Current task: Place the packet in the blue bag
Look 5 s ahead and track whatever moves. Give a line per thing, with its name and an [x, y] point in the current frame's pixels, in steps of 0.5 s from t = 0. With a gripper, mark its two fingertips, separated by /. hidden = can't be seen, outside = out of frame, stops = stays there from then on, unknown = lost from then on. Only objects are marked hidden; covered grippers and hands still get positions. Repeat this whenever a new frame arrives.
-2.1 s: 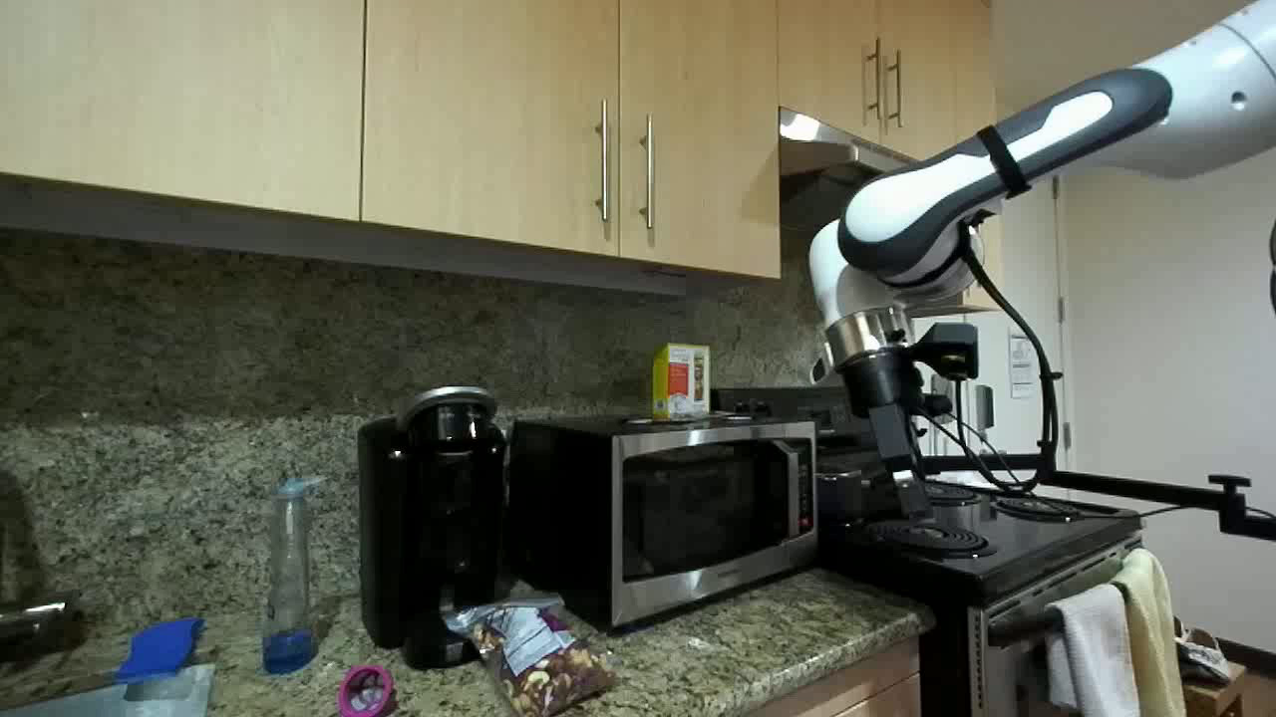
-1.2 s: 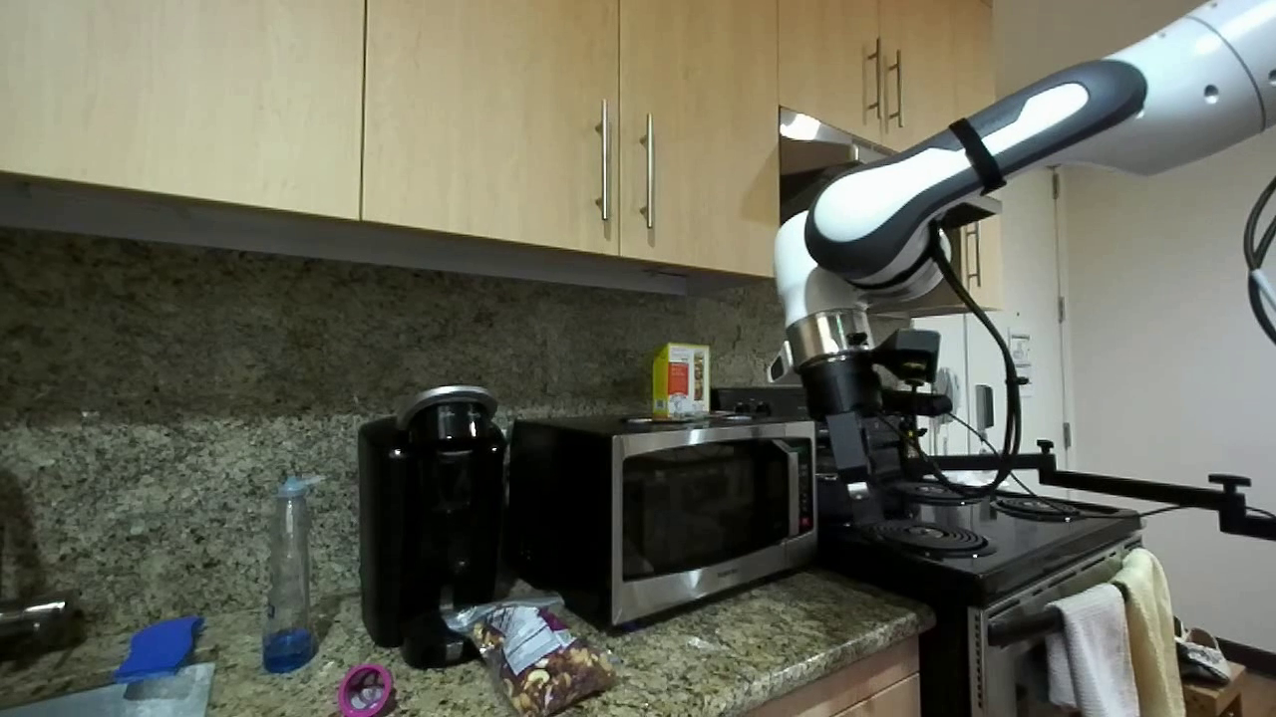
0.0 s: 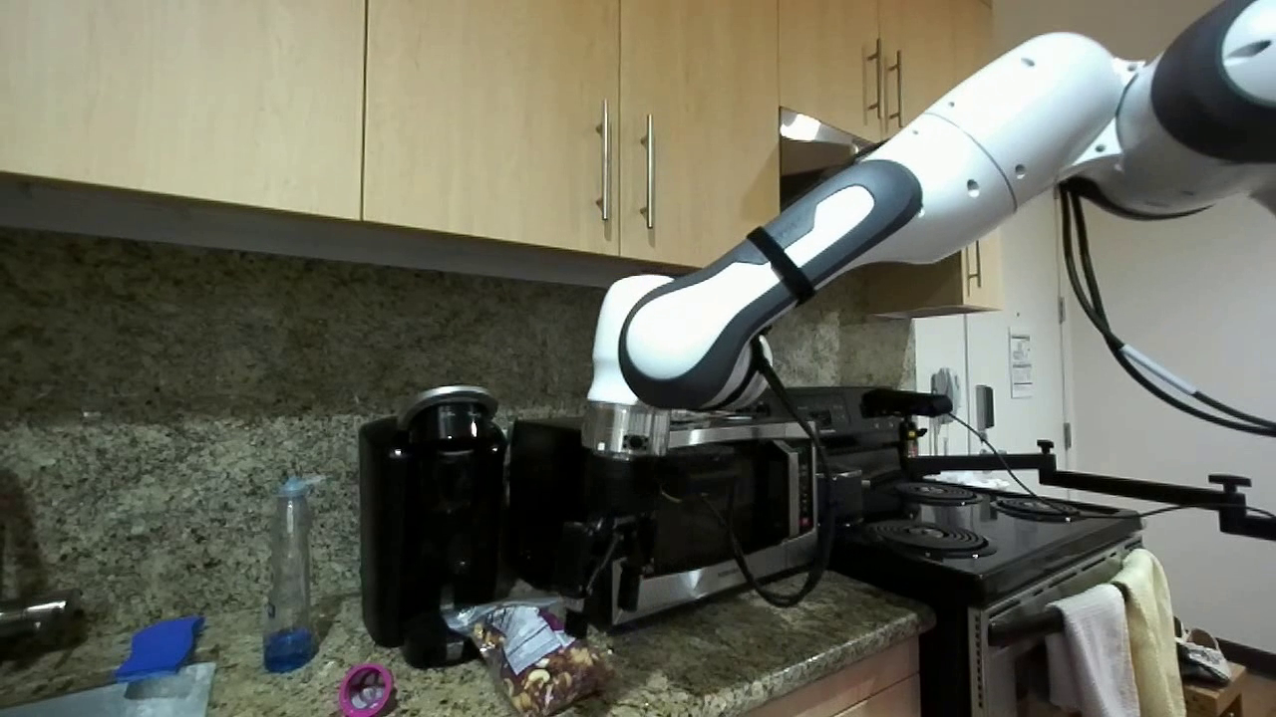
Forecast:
black robot gripper: [574, 635]/[624, 607] [513, 607]/[587, 602] [527, 618]/[590, 609] [545, 653]/[591, 628] [540, 667]/[583, 637] [535, 665]/[576, 638] [545, 660]/[571, 640] [550, 626]/[562, 618] [554, 571]/[564, 567] [535, 574]/[563, 570] [476, 597]/[540, 594]

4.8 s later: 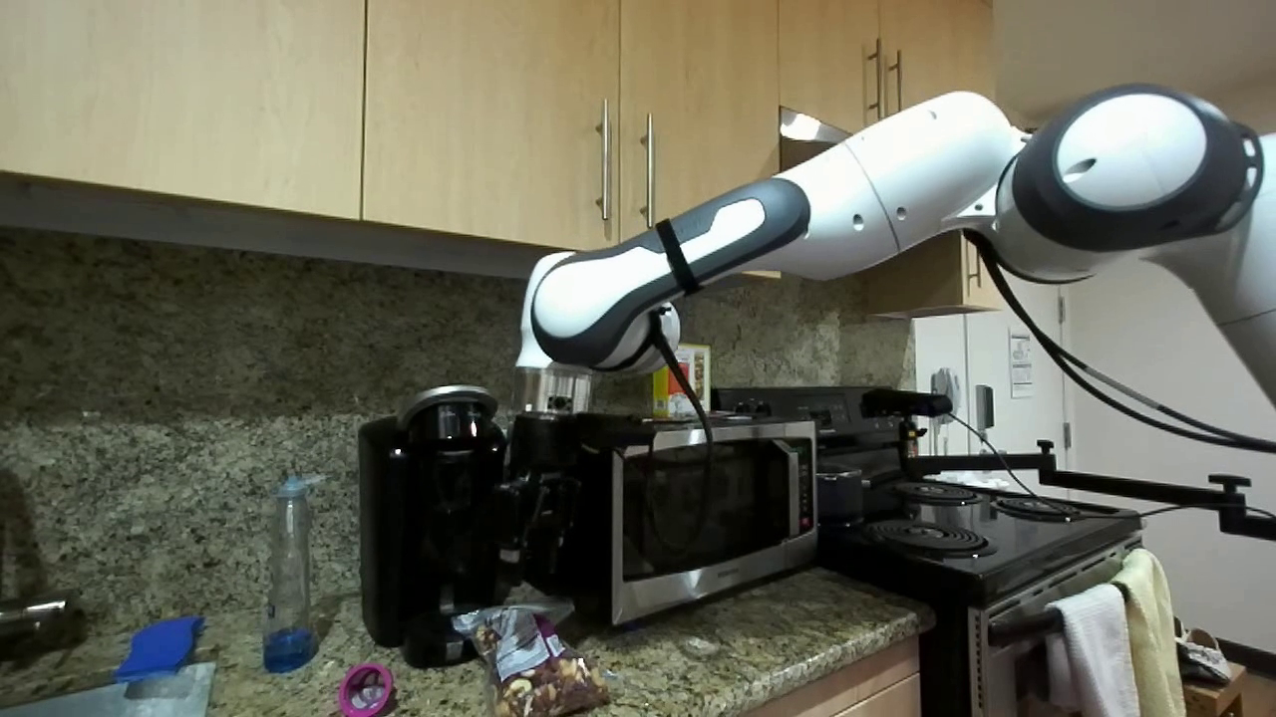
clear packet of trail mix: [532, 661] [532, 661] [533, 661] [534, 661] [534, 662] [533, 664] [529, 667] [511, 664] [480, 635] [483, 611] [439, 638]
black robot gripper: [504, 580]/[556, 576] [454, 615]/[533, 611] [489, 616]/[570, 614] [509, 649]/[582, 632] [505, 665]/[577, 641] [502, 674]/[566, 648] [513, 675]/[554, 654] [503, 667]/[529, 651] [488, 632]/[507, 619] [511, 605]/[526, 595] [484, 630]/[501, 615]

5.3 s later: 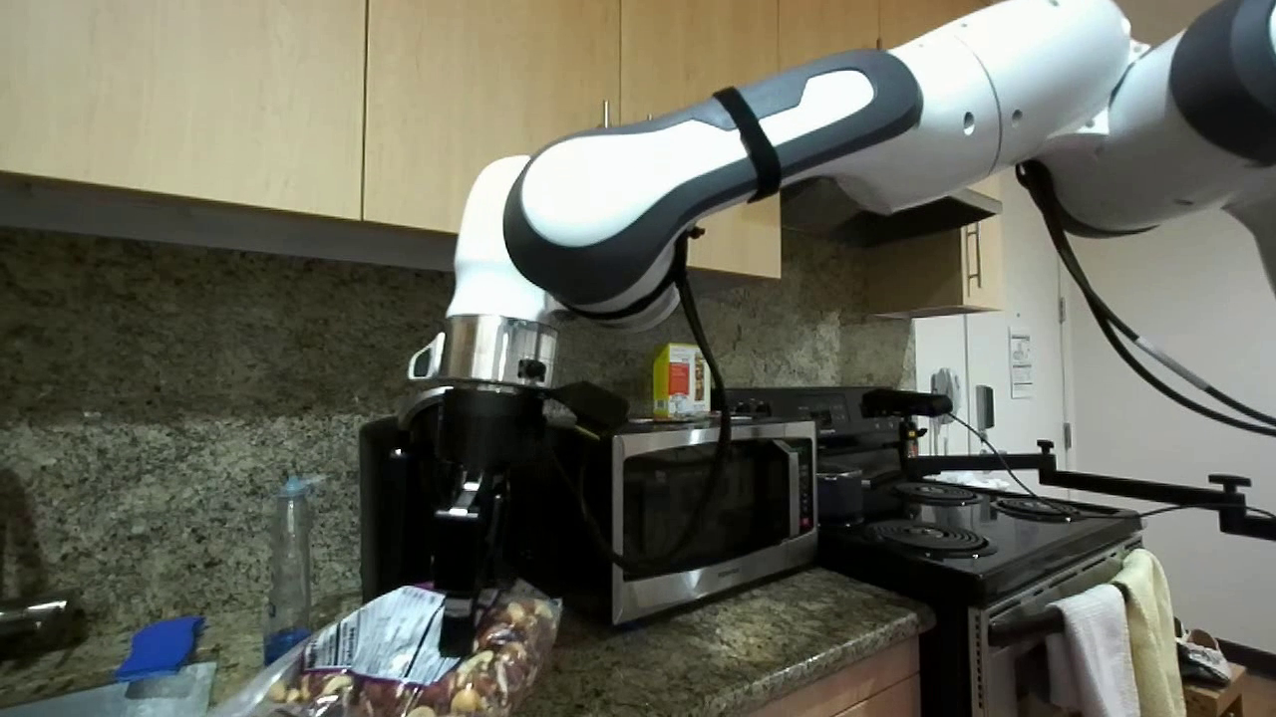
clear packet of trail mix: [401, 665] [318, 637] [272, 651] [160, 704] hidden hidden hidden hidden hidden hidden hidden
black robot gripper: [455, 655]/[475, 637] [386, 623]/[410, 609] [345, 636]/[372, 619] [252, 678]/[305, 653] [142, 629]/[233, 612] [262, 632]/[298, 618] [451, 655]/[410, 642] [531, 641]/[498, 632] [521, 634]/[502, 612] [576, 593]/[565, 559] [632, 582]/[635, 552]

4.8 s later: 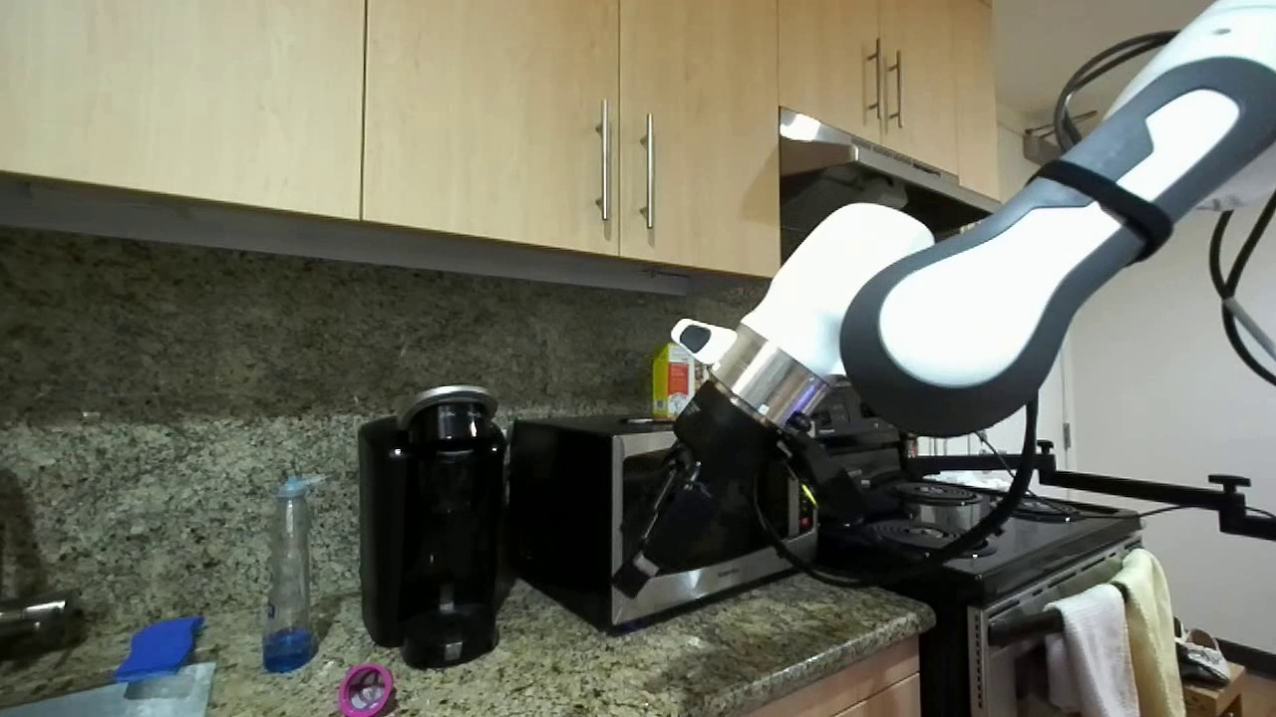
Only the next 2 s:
black robot gripper: [624, 592]/[626, 554] [646, 568]/[651, 549] [702, 550]/[700, 542] [741, 572]/[737, 560] [742, 575]/[738, 563]

